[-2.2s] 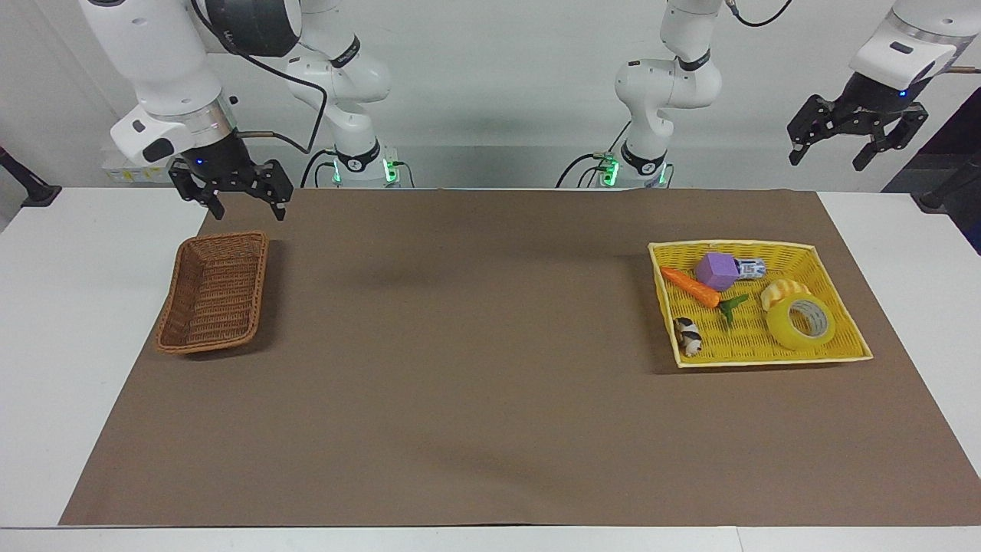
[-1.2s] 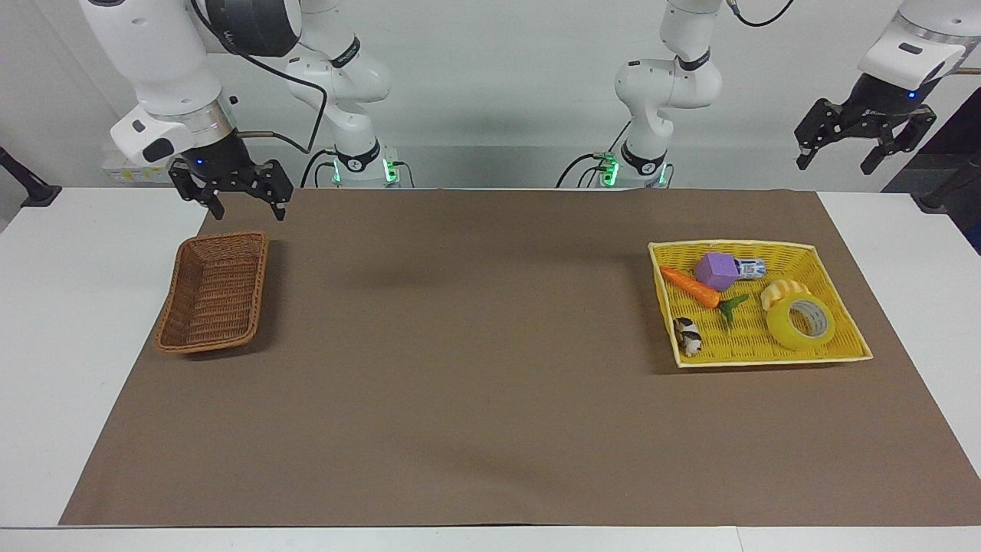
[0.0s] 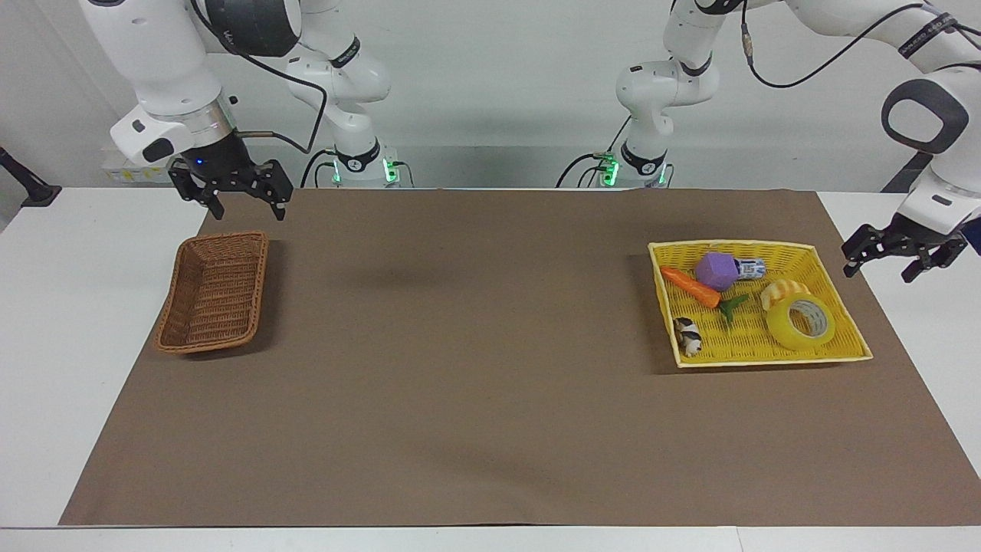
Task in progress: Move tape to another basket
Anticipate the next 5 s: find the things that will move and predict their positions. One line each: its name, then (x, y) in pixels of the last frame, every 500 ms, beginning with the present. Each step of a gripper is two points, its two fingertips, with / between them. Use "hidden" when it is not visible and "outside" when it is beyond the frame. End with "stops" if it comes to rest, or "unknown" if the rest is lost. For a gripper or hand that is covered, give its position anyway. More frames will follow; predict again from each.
yellow tape roll: (800, 322) (800, 322) (800, 322) (800, 322) (793, 313) (779, 292) (691, 294) (611, 297) (555, 287) (530, 281) (524, 279)
robot's left gripper: (851, 273)/(906, 277) (838, 305)/(885, 308) (818, 317)/(861, 321) (804, 317)/(829, 320) (810, 318)/(821, 319) (798, 297)/(810, 300) (710, 301)/(722, 303) (626, 306)/(637, 309) (570, 295)/(580, 298) (541, 288)/(550, 291) (540, 288)/(549, 291)

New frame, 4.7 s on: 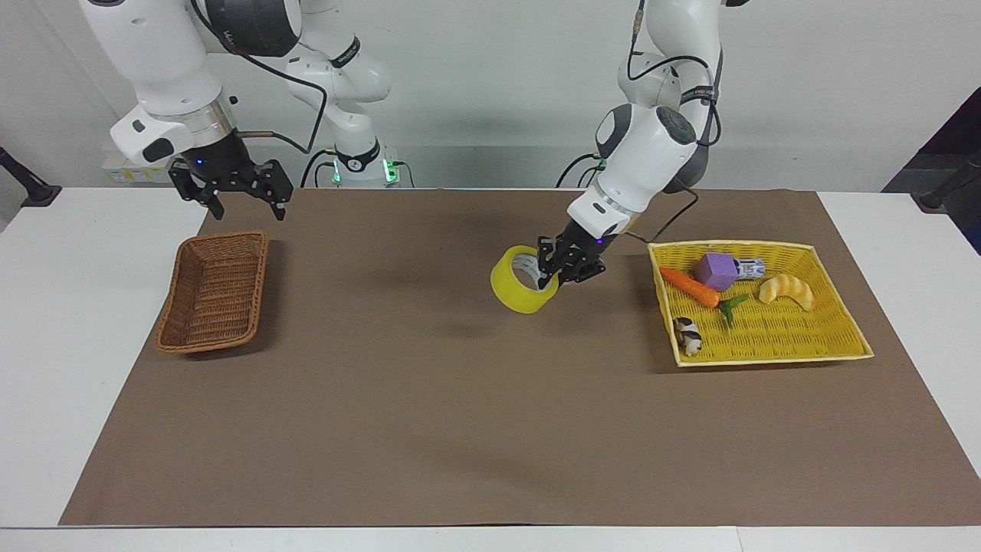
yellow tape roll: (524, 279) (524, 279) (521, 277) (517, 275) (509, 271) (504, 270) (501, 268) (500, 266) (500, 262) (497, 259) (455, 269)
robot's left gripper: (540, 288)/(550, 291) (540, 288)/(549, 291) (537, 287)/(547, 290) (533, 285)/(543, 288) (524, 280)/(533, 284) (516, 278)/(526, 281) (517, 277)/(527, 281) (517, 275)/(527, 278) (512, 270)/(540, 280) (553, 256)/(599, 269) (650, 252)/(703, 261)
robot's right gripper: (222, 215)/(279, 216) (222, 215)/(279, 216) (223, 215)/(280, 216) (300, 224)/(348, 210) (403, 262)/(446, 242) (456, 285)/(498, 269) (479, 281)/(501, 274) (491, 278)/(491, 278) (489, 273)/(489, 273) (486, 269)/(486, 269) (459, 274)/(459, 274)

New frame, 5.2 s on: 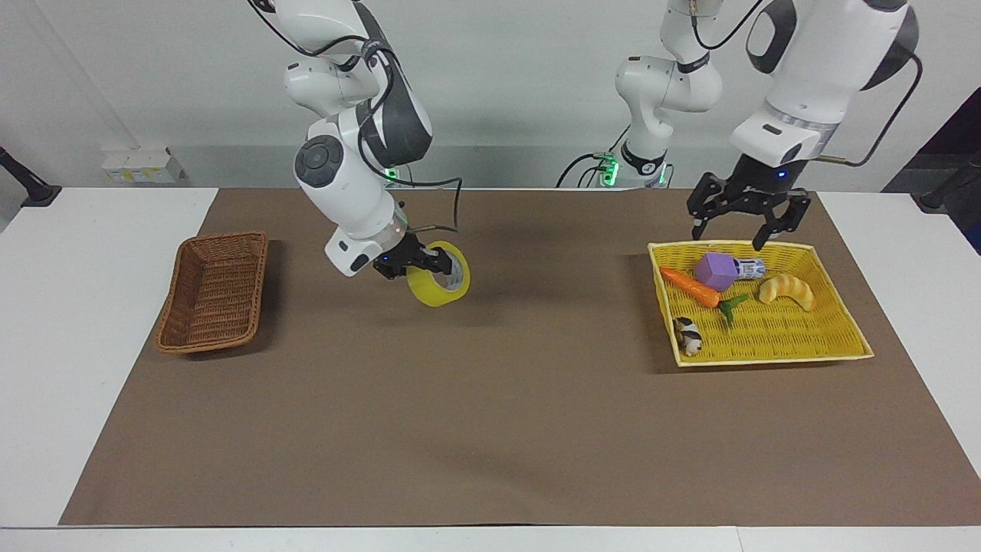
yellow tape roll: (438, 273) (371, 276) (292, 274) (234, 261) stops
robot's left gripper: (694, 240)/(750, 249) (761, 203)/(819, 212) (781, 182)/(840, 191) stops
robot's right gripper: (428, 279)/(428, 279) (353, 277)/(353, 277) (276, 273)/(276, 273) (214, 255)/(214, 255) (201, 254)/(220, 259) (175, 245)/(221, 257) (178, 259)/(228, 270) (198, 270)/(250, 277) (235, 252)/(288, 258) (227, 213)/(283, 215) (218, 204)/(275, 204)

